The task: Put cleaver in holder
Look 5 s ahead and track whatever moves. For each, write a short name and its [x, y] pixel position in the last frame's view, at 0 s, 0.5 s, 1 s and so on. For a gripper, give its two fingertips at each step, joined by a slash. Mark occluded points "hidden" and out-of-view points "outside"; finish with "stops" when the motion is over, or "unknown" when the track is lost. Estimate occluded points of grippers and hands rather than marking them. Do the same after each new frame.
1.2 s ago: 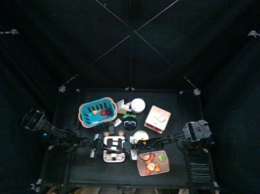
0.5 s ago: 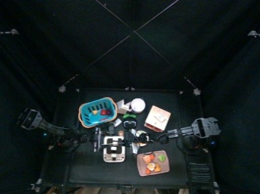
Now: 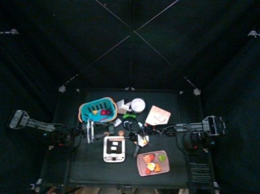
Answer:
robot's left gripper: [106, 125]/[106, 135] [104, 121]/[105, 132] [104, 122]/[104, 132] [101, 121]/[102, 131] stops
robot's right gripper: [127, 139]/[127, 137] [131, 126]/[132, 125] [133, 115]/[134, 114] [135, 112]/[135, 110] [136, 109]/[136, 107] [135, 109]/[136, 107] [136, 109]/[136, 108] [136, 110]/[136, 108] [135, 111]/[136, 109] [133, 110]/[134, 108] [132, 109]/[132, 107]

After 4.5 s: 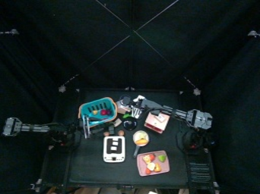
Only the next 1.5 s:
robot's right gripper: [133, 110]/[134, 108] [132, 109]/[132, 107] [129, 110]/[131, 107] [126, 111]/[128, 105]

